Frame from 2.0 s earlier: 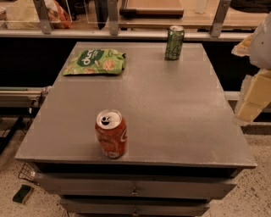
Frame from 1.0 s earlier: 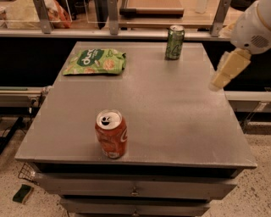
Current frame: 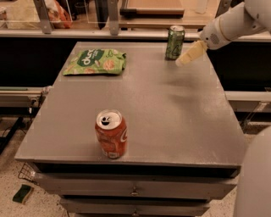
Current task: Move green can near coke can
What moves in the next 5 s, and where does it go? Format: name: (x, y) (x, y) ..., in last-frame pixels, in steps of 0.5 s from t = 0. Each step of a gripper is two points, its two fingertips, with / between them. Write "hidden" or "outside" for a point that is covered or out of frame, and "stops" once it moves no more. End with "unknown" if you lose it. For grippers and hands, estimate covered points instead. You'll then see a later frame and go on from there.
green soda can: (175, 42) (175, 42) (175, 42) (175, 42) (175, 42) (175, 42) (175, 42) (175, 42) (179, 41) (185, 40) (191, 39)
robot gripper with yellow fingers: (178, 64)/(197, 34) (171, 54)/(185, 33) (165, 44)/(177, 31) (164, 40)/(175, 30) (162, 38)/(173, 29) (161, 42)/(172, 31) (165, 46)/(172, 33) (166, 44)/(172, 34) (171, 42)/(176, 33) (178, 40)/(182, 32) (185, 38)/(188, 31)

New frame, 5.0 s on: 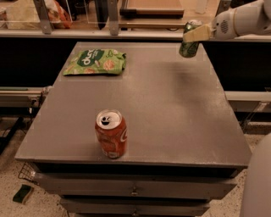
green soda can: (191, 39) (206, 40) (206, 50) (207, 57) (213, 67) (205, 81) (191, 96) (178, 105) (168, 110) (159, 114) (149, 117)
robot gripper with yellow fingers: (185, 38)/(188, 31) (200, 41)/(203, 33) (200, 50)/(204, 42) (201, 58)/(205, 49) (209, 68)/(213, 58) (201, 82)/(206, 71) (188, 97)/(193, 84) (174, 107)/(180, 94) (164, 114)/(170, 99) (154, 119)/(161, 103) (144, 123)/(151, 106)

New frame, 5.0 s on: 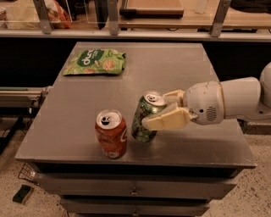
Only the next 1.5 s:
robot gripper with yellow fingers: (144, 123)/(151, 106) (144, 125)/(150, 105) (153, 131)/(156, 95) (163, 136)/(162, 86)

